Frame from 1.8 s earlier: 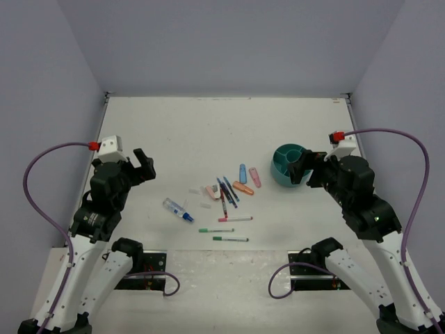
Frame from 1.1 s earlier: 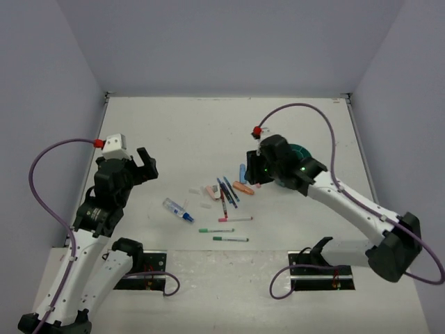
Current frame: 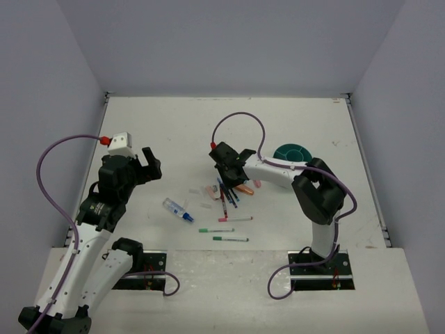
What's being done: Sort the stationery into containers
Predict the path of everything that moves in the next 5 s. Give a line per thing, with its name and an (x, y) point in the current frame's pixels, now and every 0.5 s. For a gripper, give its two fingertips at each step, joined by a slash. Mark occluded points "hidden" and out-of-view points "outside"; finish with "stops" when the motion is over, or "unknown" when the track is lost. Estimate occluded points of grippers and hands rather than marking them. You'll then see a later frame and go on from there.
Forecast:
teal pen: (231, 189) (235, 187) (247, 173) (265, 168) (268, 172) (267, 173) (265, 174) (253, 182) (241, 191) (234, 190) (235, 185)
clear pen cap: (202, 190) (202, 190) hidden hidden hidden hidden hidden hidden hidden (229, 153) (235, 154)
robot's left gripper: (133, 166)/(158, 161) (131, 166)/(157, 161) (166, 171)/(190, 165) (198, 192)/(216, 188) (197, 186)/(204, 184) (199, 188)/(203, 187) (201, 191)/(204, 190) (203, 189)/(204, 188) (207, 165)/(208, 165) (231, 150)/(232, 150) (235, 151)/(236, 151)
robot's right gripper: (229, 187)/(233, 185) (231, 188)/(232, 188) (244, 165)/(245, 165) (269, 170)/(270, 169) (269, 170)/(270, 170) (267, 171)/(268, 171) (267, 171)/(268, 171) (262, 173)/(263, 173) (242, 190)/(242, 189) (231, 191)/(232, 191) (236, 185)/(236, 185)

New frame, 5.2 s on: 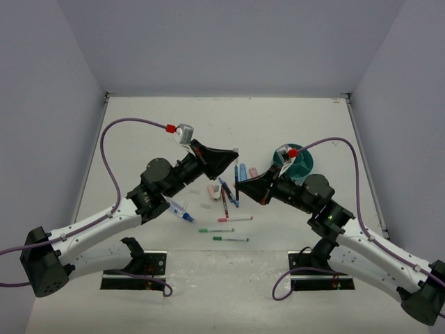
teal pen: (236, 184) (236, 184) (236, 183) (234, 178) (233, 172) (234, 164) (237, 170) (238, 183) (242, 186) (243, 184) (242, 179)
clear pen cap: (236, 154) (236, 154) (235, 156) (232, 154) (231, 149) (232, 142) (237, 151) (236, 166) (241, 170) (242, 167) (240, 162)
robot's left gripper: (236, 152)/(236, 152) (236, 153)/(237, 153) (235, 154)/(236, 155) (233, 153)/(234, 154) (231, 149)/(232, 149) (235, 157)/(235, 157) (239, 164)/(240, 166) (229, 138)/(235, 158) (243, 155)/(244, 168) (246, 168)/(246, 168) (248, 162)/(248, 162)
robot's right gripper: (236, 184)/(237, 184) (236, 183)/(236, 183) (236, 182)/(236, 181) (234, 177)/(234, 177) (233, 172)/(234, 172) (235, 167)/(235, 166) (230, 175)/(230, 174) (231, 187)/(231, 186) (235, 191)/(235, 190) (236, 190)/(236, 189) (238, 180)/(238, 179)

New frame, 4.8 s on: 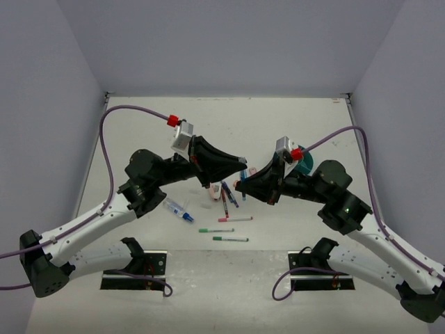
clear pen cap: (242, 164) (236, 158) hidden hidden hidden (233, 169) (233, 168) (234, 172) hidden hidden hidden
robot's left gripper: (247, 165)/(247, 165) (243, 162)/(243, 162) (255, 169)/(256, 172) (258, 165)/(264, 179) (262, 175)/(262, 176) (230, 166)/(230, 166) (234, 164)/(234, 164) (233, 155)/(240, 166) (242, 164)/(245, 172) (246, 172)/(246, 174) (242, 161)/(242, 162)
robot's right gripper: (237, 184)/(237, 183) (236, 178)/(236, 177) (234, 189)/(234, 188) (237, 193)/(237, 192) (236, 194)/(236, 193) (242, 187)/(243, 186) (236, 190)/(237, 184) (235, 189)/(235, 189) (238, 192)/(238, 191) (240, 191)/(240, 190) (236, 181)/(236, 180)

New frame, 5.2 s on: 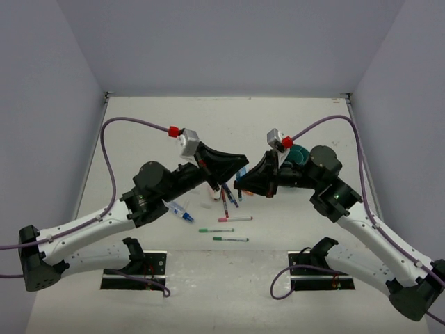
teal pen: (238, 182) (272, 150) hidden hidden hidden (291, 157) (290, 157) (290, 157) (290, 157) hidden hidden
clear pen cap: hidden (293, 127) hidden hidden hidden (289, 150) (288, 151) (286, 151) (286, 151) hidden hidden
purple pen: (231, 194) (231, 194) (231, 194) (231, 194) (231, 194) (231, 194) (231, 194) (231, 194) (232, 193) (240, 180) (248, 170)
robot's left gripper: (248, 159)/(248, 160) (217, 138)/(240, 150) (179, 158)/(206, 162) (177, 171)/(203, 175) (169, 174)/(194, 172) (135, 172)/(162, 164) (139, 178)/(166, 174) (143, 178)/(170, 176) (144, 178)/(171, 176) (154, 179)/(181, 178) (187, 192)/(212, 190)
robot's right gripper: (234, 183)/(234, 182) (248, 157)/(248, 157) (310, 138)/(311, 138) (298, 148)/(302, 149) (286, 140)/(298, 142) (223, 191)/(229, 186) (227, 192)/(231, 190) (231, 190)/(234, 189) (230, 192)/(233, 191) (235, 186)/(235, 185) (248, 167)/(249, 167)

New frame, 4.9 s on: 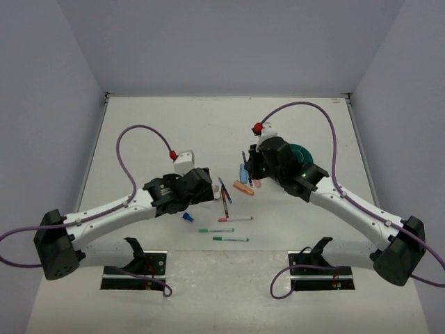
purple pen: (247, 168) (255, 177) (257, 178) (258, 176) (258, 176) (251, 180) (232, 189) (218, 195) (218, 190) (218, 186) (219, 183)
clear pen cap: (205, 205) (205, 205) hidden hidden hidden hidden hidden (204, 155) (209, 160) (211, 161) (212, 163)
robot's left gripper: (183, 194)/(208, 189) (198, 186)/(214, 205) (205, 196)/(210, 210) (206, 202)/(209, 212) (204, 202)/(205, 206) (203, 202)/(203, 202) (201, 158)/(201, 158) (206, 157)/(206, 157) (210, 162)/(210, 162) (214, 166)/(214, 166) (215, 168)/(215, 168)
robot's right gripper: (246, 166)/(247, 166) (255, 171)/(255, 171) (257, 175)/(258, 174) (258, 173)/(258, 173) (257, 173)/(258, 173) (256, 174)/(257, 174) (236, 193)/(236, 192) (216, 190)/(216, 190) (217, 186)/(217, 186) (217, 185)/(218, 185) (220, 183)/(220, 183)

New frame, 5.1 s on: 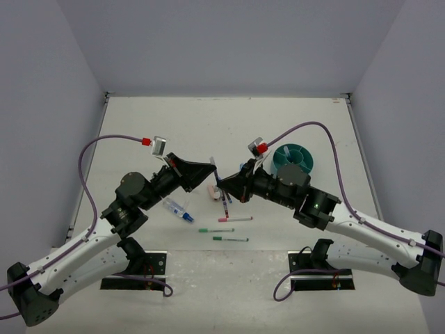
purple pen: (219, 182) (216, 178) (216, 175) (217, 175) (219, 179) (227, 178) (240, 175) (250, 174) (256, 177) (260, 176) (263, 175)
clear pen cap: (213, 163) (212, 158) (212, 154) (213, 153) (217, 153) (218, 174) (206, 206) (200, 223) stops
robot's left gripper: (215, 167)/(215, 167) (214, 163)/(215, 164) (215, 167)/(215, 168) (218, 171)/(218, 171) (219, 168)/(221, 176) (216, 149)/(220, 158) (196, 142)/(210, 149) (180, 169)/(205, 167) (183, 181)/(206, 174) (189, 182)/(213, 184) (177, 188)/(202, 183)
robot's right gripper: (219, 181)/(219, 181) (217, 177)/(217, 177) (215, 172)/(216, 171) (213, 178)/(215, 173) (211, 180)/(212, 179) (215, 181)/(216, 180) (228, 177)/(229, 176) (248, 173)/(249, 173) (251, 177)/(252, 176) (257, 176)/(258, 175) (258, 175)/(259, 174)

